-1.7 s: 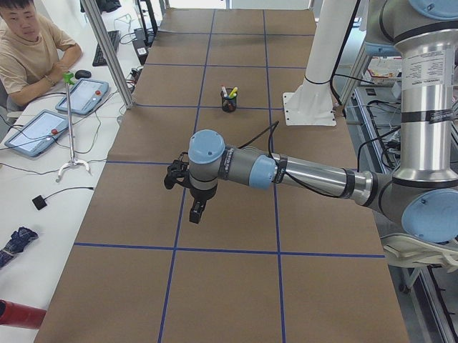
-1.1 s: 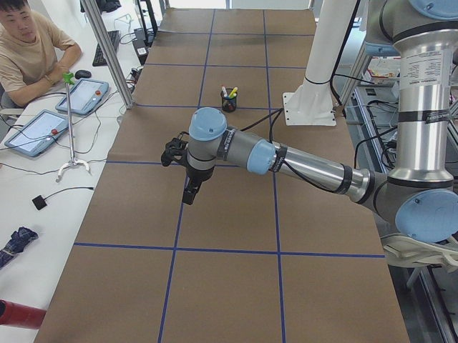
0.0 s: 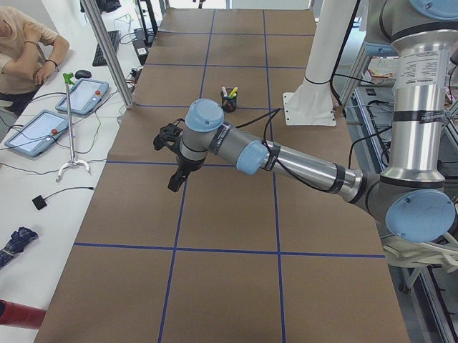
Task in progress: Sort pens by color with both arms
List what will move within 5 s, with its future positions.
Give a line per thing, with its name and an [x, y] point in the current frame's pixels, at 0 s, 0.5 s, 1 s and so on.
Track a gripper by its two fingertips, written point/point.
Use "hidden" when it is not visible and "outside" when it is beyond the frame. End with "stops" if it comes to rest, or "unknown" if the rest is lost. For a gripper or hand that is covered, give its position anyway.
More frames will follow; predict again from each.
robot's right gripper: [200, 9]/[195, 3] [197, 18]/[193, 12] [197, 31]/[194, 22] [192, 53]/[191, 42] [194, 71]/[193, 59] [210, 90]/[207, 78] [223, 97]/[220, 86] [226, 99]/[223, 90] [227, 101]/[224, 94] stops

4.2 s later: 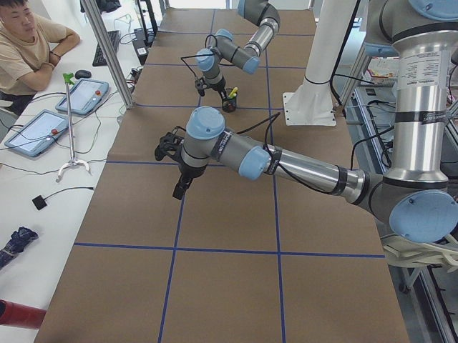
blue pen: [228, 99] [229, 100] [229, 100] [229, 100] [229, 99] [214, 90] [196, 80] [178, 69] [176, 72] [178, 77] [180, 83]
robot's right gripper: [227, 101]/[225, 95] [228, 100]/[226, 97] [229, 100]/[227, 95] [230, 100]/[228, 95] [229, 97]/[228, 94] [222, 81]/[221, 78] [201, 61]/[200, 58] [179, 63]/[179, 61] [172, 61]/[172, 58] [181, 75]/[182, 73] [185, 80]/[186, 78]

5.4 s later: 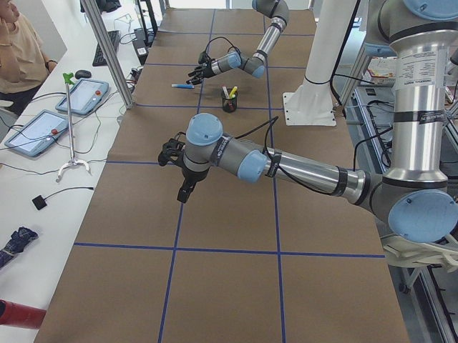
robot's left gripper: [184, 199]/[196, 178] [182, 195]/[195, 174] [177, 179]/[191, 160] [172, 159]/[184, 140] [172, 131]/[181, 114] [184, 101]/[192, 89] [196, 81]/[198, 71] [210, 77]/[209, 71] [221, 84]/[220, 79] [224, 88]/[223, 84] [226, 90]/[226, 87]
robot's right gripper: [186, 82]/[188, 77] [185, 82]/[187, 73] [178, 75]/[180, 66] [179, 61]/[180, 52] [181, 46]/[181, 37] [183, 35]/[181, 28] [186, 23]/[184, 16] [195, 19]/[192, 13] stops

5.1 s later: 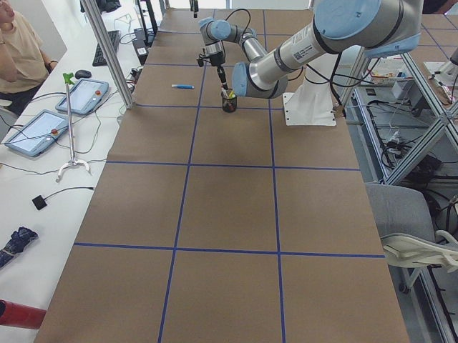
white marker with red cap: [228, 97] [228, 97] [228, 98] [228, 98] [227, 96] [227, 92] [227, 88] [220, 79] [212, 69] [201, 65] [187, 72]
robot's left gripper: [226, 90]/[226, 88] [225, 89]/[225, 88] [223, 89]/[223, 88] [222, 90]/[222, 88] [223, 90]/[223, 89] [224, 89]/[224, 88] [224, 82]/[224, 81] [221, 69]/[221, 68] [214, 56]/[214, 54] [199, 54]/[200, 52] [185, 60]/[186, 58]

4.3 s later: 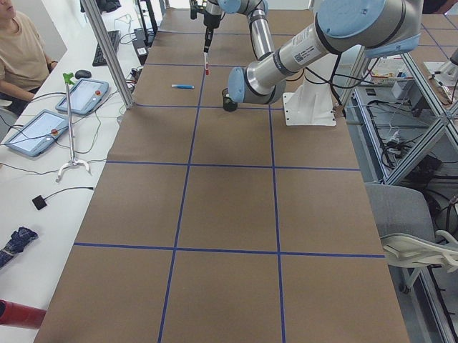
white marker with red cap: [207, 63] [193, 69] [178, 75] [168, 82] [169, 88] [170, 90] [173, 91] [176, 95] stops
robot's left gripper: [206, 53]/[206, 51] [190, 57]/[191, 55] [177, 65]/[178, 63] [171, 78]/[172, 76] [172, 86]/[173, 84] [175, 85]/[176, 83] [177, 84]/[179, 81] [178, 81]/[183, 71] [182, 71]/[188, 62] [189, 76]/[195, 67] [190, 90]/[199, 80]
robot's right gripper: [195, 19]/[192, 13] [195, 19]/[192, 12] [195, 19]/[193, 12] [196, 19]/[193, 13] [196, 20]/[193, 13] [196, 21]/[193, 14] [196, 21]/[193, 15] [195, 21]/[192, 15] [193, 19]/[190, 13] [190, 21]/[187, 14] [192, 31]/[188, 24]

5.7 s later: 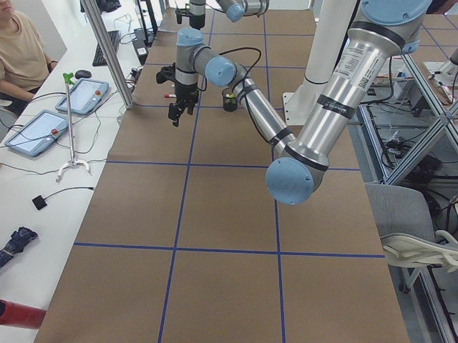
robot's left gripper: [176, 125]/[190, 114] [175, 135]/[189, 123] stops
robot's right gripper: [197, 53]/[195, 44] [206, 78]/[204, 66] [222, 94]/[219, 81] [228, 99]/[226, 90] [229, 100]/[227, 92] [228, 99]/[227, 93] [228, 98]/[226, 93] [227, 97]/[226, 94] [219, 87]/[219, 84] [202, 66]/[201, 63] [180, 67]/[180, 65]

